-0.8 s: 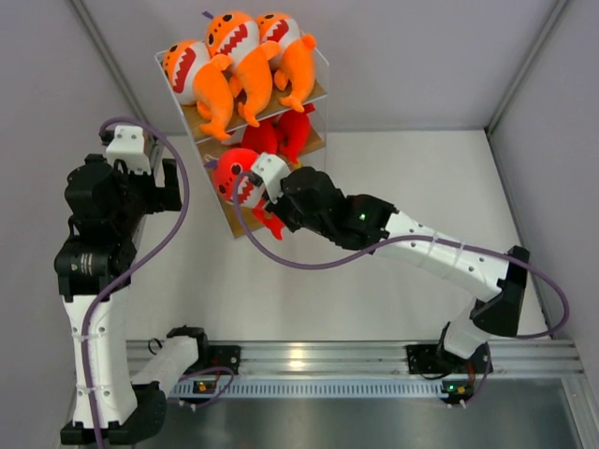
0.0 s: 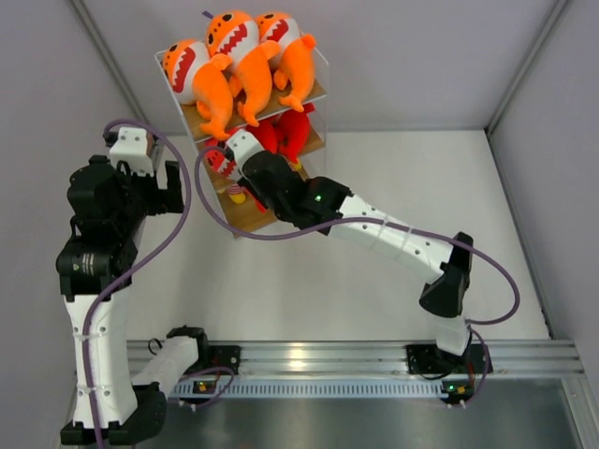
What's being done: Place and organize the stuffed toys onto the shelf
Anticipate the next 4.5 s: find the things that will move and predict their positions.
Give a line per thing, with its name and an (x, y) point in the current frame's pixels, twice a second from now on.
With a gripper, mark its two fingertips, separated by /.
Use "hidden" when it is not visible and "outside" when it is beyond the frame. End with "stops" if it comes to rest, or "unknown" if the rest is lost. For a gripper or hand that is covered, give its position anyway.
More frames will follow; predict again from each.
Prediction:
red plush shark: (234, 168) (227, 157) (218, 151) (216, 149) (222, 158) (216, 151) (215, 149) (218, 151) stops
robot's left gripper: (134, 179)/(179, 182) (142, 179)/(185, 184) (143, 179)/(186, 184) (145, 180)/(188, 185) (147, 181)/(189, 186) (147, 181)/(189, 186) (147, 181)/(189, 186) (147, 181)/(189, 186) (140, 189)/(183, 193) (136, 225)/(176, 225)
robot's right gripper: (263, 180)/(264, 179) (250, 169)/(252, 167) (232, 162)/(238, 159) (219, 167)/(238, 156) (236, 171)/(242, 167) (220, 158)/(221, 158) (220, 166)/(233, 159) (226, 167)/(255, 149) (266, 182)/(300, 158) (410, 174)/(444, 181)

